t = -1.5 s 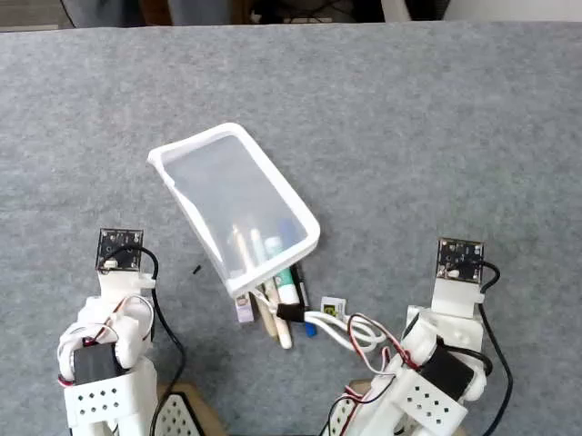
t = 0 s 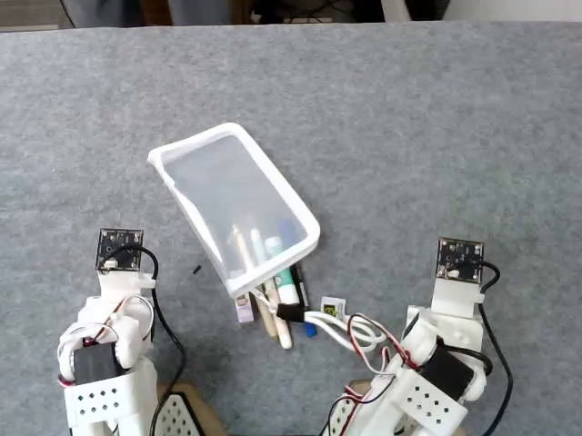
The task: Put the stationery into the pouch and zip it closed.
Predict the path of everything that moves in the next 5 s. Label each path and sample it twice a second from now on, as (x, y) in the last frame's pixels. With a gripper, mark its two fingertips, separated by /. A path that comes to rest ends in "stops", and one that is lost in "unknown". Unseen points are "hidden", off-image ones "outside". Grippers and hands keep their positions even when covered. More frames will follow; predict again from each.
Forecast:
translucent white zipper pouch: (234, 207) (234, 207) (234, 207) (234, 207) (234, 207) (234, 207) (234, 207) (232, 208) (222, 212) (226, 196) (223, 192)
blue and black pen: (297, 277) (297, 277) (297, 277) (297, 277) (297, 277) (297, 277) (297, 277) (293, 279) (270, 281) hidden hidden
pastel white pen: (271, 289) (271, 289) (271, 289) (271, 289) (271, 289) (271, 289) (269, 289) (264, 291) (253, 294) (247, 296) (247, 296)
beige mechanical pencil: (255, 282) (255, 282) (255, 282) (255, 282) (255, 282) (255, 282) (254, 282) (250, 282) (240, 293) (231, 293) (231, 294)
purple eraser: (241, 296) (241, 296) (241, 296) (241, 296) (241, 296) (241, 296) (241, 296) (240, 298) (232, 308) stops
left gripper: (136, 320)/(129, 320) (140, 317)/(132, 317) (143, 315)/(134, 315) (176, 303)/(145, 306) (184, 302)/(142, 295) (184, 300)/(139, 290) (184, 300)/(138, 289) (184, 300)/(138, 289) (184, 300)/(138, 289) (173, 274)/(133, 301) (173, 259)/(137, 282)
right gripper: (431, 325)/(440, 327) (425, 306)/(435, 307) (419, 287)/(429, 287) (354, 270)/(364, 266) (287, 287)/(305, 275) (270, 292)/(293, 275) (265, 291)/(290, 272) (260, 282)/(282, 266) (246, 277)/(260, 266) (256, 275)/(266, 267) (253, 269)/(264, 261)

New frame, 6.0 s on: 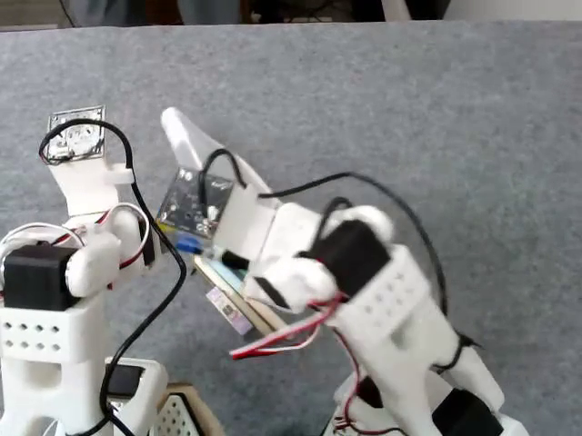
translucent white zipper pouch: (216, 184) (220, 197) (219, 198) (218, 195) (220, 191) (224, 190) (223, 190) (222, 189) (221, 186) (220, 176) (218, 178)
blue and black pen: (233, 262) (250, 300) (240, 307) stops
left gripper: (175, 227)/(145, 243) (174, 230)/(144, 243) (166, 231)/(138, 243) (164, 230)/(136, 243) (163, 232)/(137, 244) (163, 234)/(137, 245) (164, 236)/(138, 246) (165, 240)/(140, 248) (175, 243)/(143, 248) (207, 241)/(145, 242) (208, 227)/(145, 232)
right gripper: (249, 258)/(259, 249) (247, 288)/(262, 275) (244, 289)/(267, 271) (239, 281)/(263, 263) (242, 275)/(263, 258) (254, 276)/(271, 260) (254, 278)/(268, 264) (251, 273)/(263, 262) (250, 261)/(259, 253) (247, 241)/(254, 233) (244, 238)/(251, 230)

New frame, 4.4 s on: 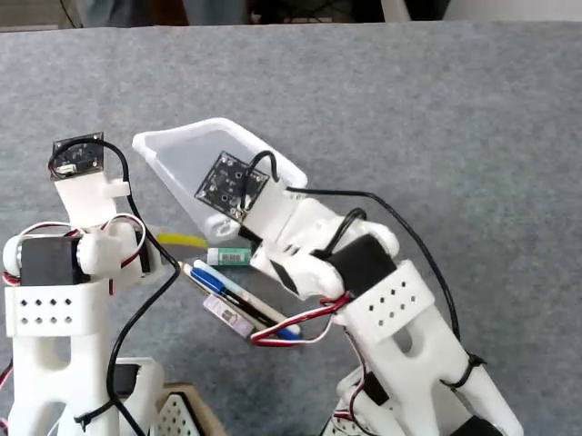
left gripper: (206, 243)/(145, 243) (207, 229)/(145, 234) (212, 217)/(142, 223) (211, 217)/(141, 223) (210, 216)/(141, 223) (210, 213)/(141, 219) (214, 210)/(147, 216) (210, 211)/(147, 216) (190, 214)/(148, 216) (170, 217)/(148, 216) (155, 220)/(148, 216)
right gripper: (247, 242)/(255, 233) (244, 238)/(251, 230) (244, 238)/(251, 230) (243, 233)/(250, 225) (242, 229)/(249, 221) (242, 229)/(249, 221) (241, 229)/(248, 221) (242, 228)/(250, 220) (249, 226)/(257, 217) (256, 223)/(264, 215) (263, 221)/(270, 213)

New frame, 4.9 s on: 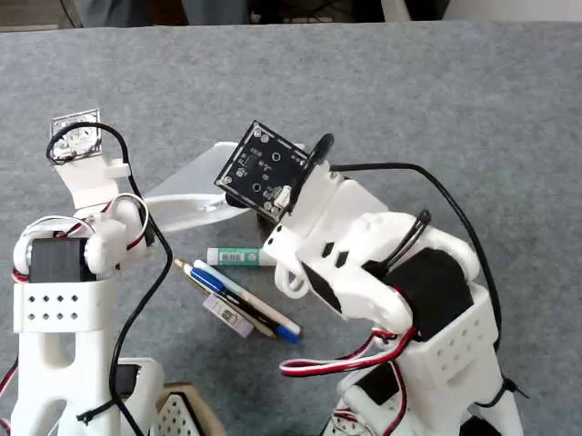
translucent white zipper pouch: (218, 184) (219, 184) (221, 184) (217, 189) (205, 187) (202, 186) (202, 186) (196, 185) (193, 184) (188, 182) (188, 182)
left gripper: (155, 220)/(148, 216) (155, 220)/(148, 216) (155, 220)/(148, 216) (153, 220)/(147, 216) (151, 220)/(146, 216) (151, 220)/(145, 216) (151, 220)/(145, 216) (145, 219)/(140, 215) stops
right gripper: (262, 221)/(269, 213) (268, 223)/(276, 214) (280, 226)/(288, 217) (266, 267)/(295, 190) (268, 292)/(311, 193) (268, 290)/(318, 185) (232, 271)/(278, 173) (209, 252)/(245, 163) (222, 239)/(253, 154) (227, 229)/(254, 139) (227, 227)/(251, 163)

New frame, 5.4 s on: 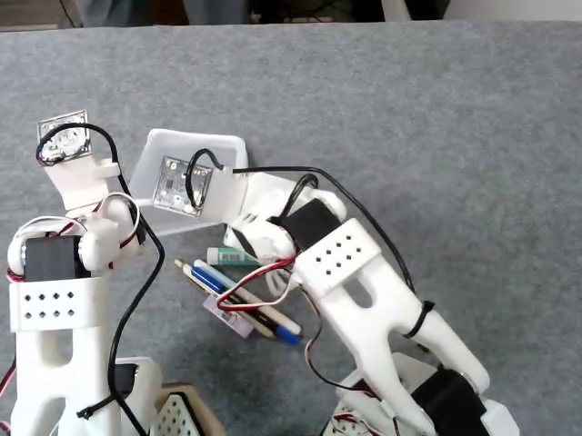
translucent white zipper pouch: (188, 182) (193, 183) (189, 182) (186, 190) (188, 192) (189, 196) (187, 200) (179, 201) (173, 203) (166, 209) (132, 195)
left gripper: (141, 218)/(135, 214) (144, 220)/(136, 214) (187, 213)/(133, 209) (186, 205)/(130, 203) (178, 196)/(125, 200) (169, 193)/(122, 200) (160, 194)/(126, 200) (132, 202)/(125, 201) (129, 203)/(124, 202) (119, 212)/(114, 208) (85, 213)/(80, 210)
right gripper: (227, 225)/(248, 182) (229, 218)/(239, 207) (229, 216)/(237, 206) (235, 219)/(242, 209) (238, 222)/(246, 213) (243, 225)/(250, 216) (246, 229)/(254, 219) (245, 232)/(255, 208) (246, 245)/(267, 159) (255, 229)/(304, 126) (300, 212)/(368, 156)

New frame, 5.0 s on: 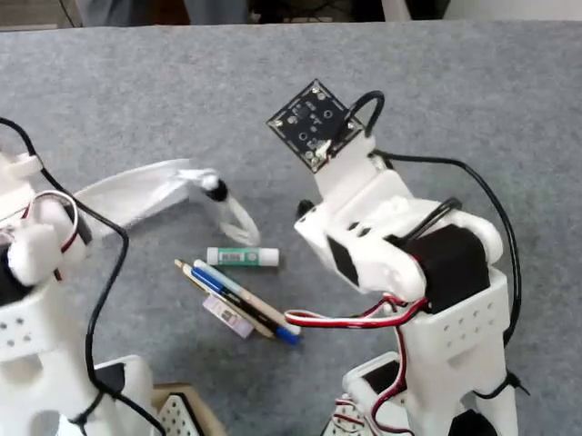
translucent white zipper pouch: (132, 195) (119, 203) (105, 197) stops
green and white glue stick: (243, 257) (243, 257) (243, 257) hidden hidden hidden hidden hidden (227, 301) hidden hidden
blue and black pen: (241, 304) (241, 304) (241, 304) hidden (236, 312) (247, 326) (248, 332) (247, 336) (246, 340) stops
pastel white pen: (247, 297) (247, 297) (247, 297) hidden hidden (236, 324) stops
beige mechanical pencil: (225, 299) (225, 299) (225, 299) (225, 299) (217, 308) (213, 322) (211, 324) (211, 324) stops
purple eraser: (228, 316) (228, 316) (228, 316) (228, 316) (225, 323) (220, 338) (219, 341) (219, 342) (219, 342) (218, 345) (218, 347)
left gripper: (85, 213)/(80, 210) (75, 224)/(69, 220) (63, 223)/(58, 219) stops
right gripper: (300, 212)/(368, 156) (283, 251)/(316, 216) (232, 278)/(260, 245) (196, 288)/(223, 250) (191, 289)/(217, 254) (197, 299)/(218, 262) (210, 300)/(230, 258) (225, 297)/(244, 252) (239, 295)/(258, 245) (218, 304)/(236, 260) (196, 313)/(214, 274)

